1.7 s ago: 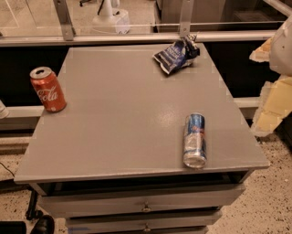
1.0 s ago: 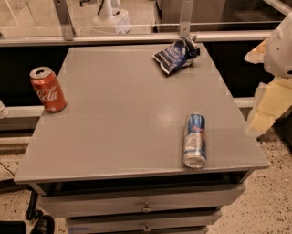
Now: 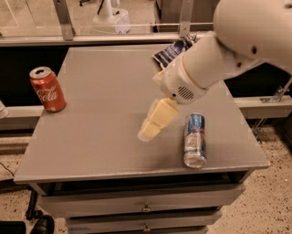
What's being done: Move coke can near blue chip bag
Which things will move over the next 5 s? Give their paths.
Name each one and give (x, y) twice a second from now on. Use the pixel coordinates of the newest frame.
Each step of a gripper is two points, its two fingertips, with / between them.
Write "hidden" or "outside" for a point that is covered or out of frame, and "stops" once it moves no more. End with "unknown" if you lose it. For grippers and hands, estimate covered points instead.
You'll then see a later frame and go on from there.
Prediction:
red coke can: (48, 90) (48, 90) (48, 90) (48, 90) (48, 90) (48, 90) (48, 90) (48, 89) (51, 84) (73, 73) (86, 68)
robot gripper with yellow fingers: (142, 138)/(154, 79) (114, 130)/(134, 74) (101, 128)/(123, 72) (86, 130)/(107, 73) (52, 128)/(73, 73) (38, 124)/(56, 71) (35, 119)/(50, 73) (38, 109)/(50, 78) (43, 97)/(53, 77) (66, 87)/(76, 66) (79, 82)/(89, 60)

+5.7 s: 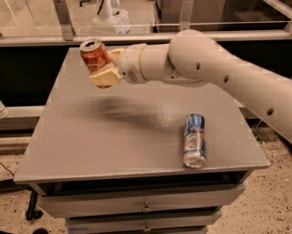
red coke can: (97, 63) (124, 45) (150, 27) (171, 22) (179, 24) (182, 32) (189, 46) (193, 56) (192, 59) (192, 61) (194, 61)
robot gripper with yellow fingers: (90, 78)/(100, 55) (116, 62)/(128, 37) (141, 47)/(155, 19) (160, 42)/(175, 13) (166, 42)/(182, 15) (169, 49)/(186, 24) (177, 60)/(193, 39) (181, 67)/(196, 50) (180, 69)/(194, 53) (180, 70)/(194, 56) (182, 70)/(197, 56)

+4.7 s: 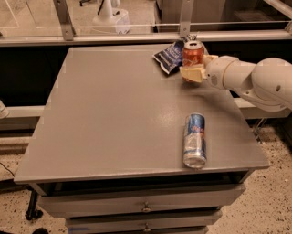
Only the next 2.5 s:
red coke can: (193, 61) (195, 60) (198, 58) (198, 61) stops
robot gripper with yellow fingers: (180, 70)/(195, 56) (183, 69)/(198, 55) (185, 65)/(201, 53) (180, 71)/(216, 50) (189, 74)/(234, 47) (218, 76)/(266, 43)

